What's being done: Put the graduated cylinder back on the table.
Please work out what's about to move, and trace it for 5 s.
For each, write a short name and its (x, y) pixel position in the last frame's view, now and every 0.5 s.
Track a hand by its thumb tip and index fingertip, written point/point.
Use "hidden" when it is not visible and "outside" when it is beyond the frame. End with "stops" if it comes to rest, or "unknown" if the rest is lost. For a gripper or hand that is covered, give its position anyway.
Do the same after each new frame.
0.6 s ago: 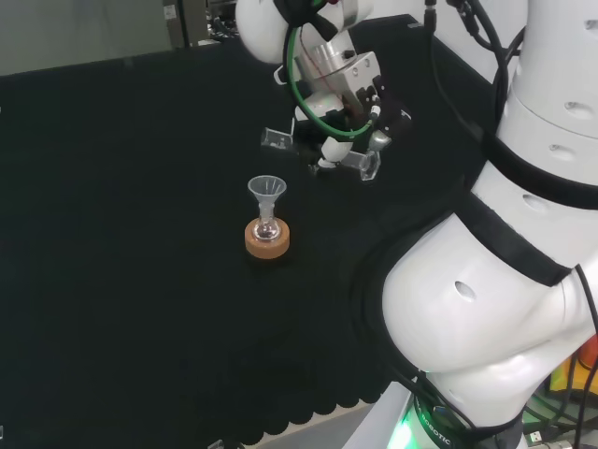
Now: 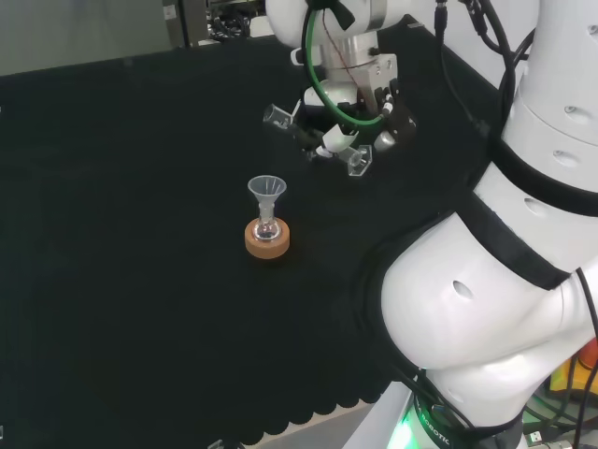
clear graduated cylinder: (317, 138) (312, 131) (307, 124) (303, 117) (302, 114) (302, 112) (305, 115) stops
five-fingered robot hand: (309, 154)/(298, 134) (303, 145)/(294, 126) (296, 136)/(291, 118) (290, 128)/(288, 110) (290, 124)/(289, 106) (290, 121)/(290, 104) (292, 124)/(292, 109) (292, 127)/(292, 110) (292, 129)/(292, 111) (294, 127)/(287, 109) (294, 124)/(288, 100)

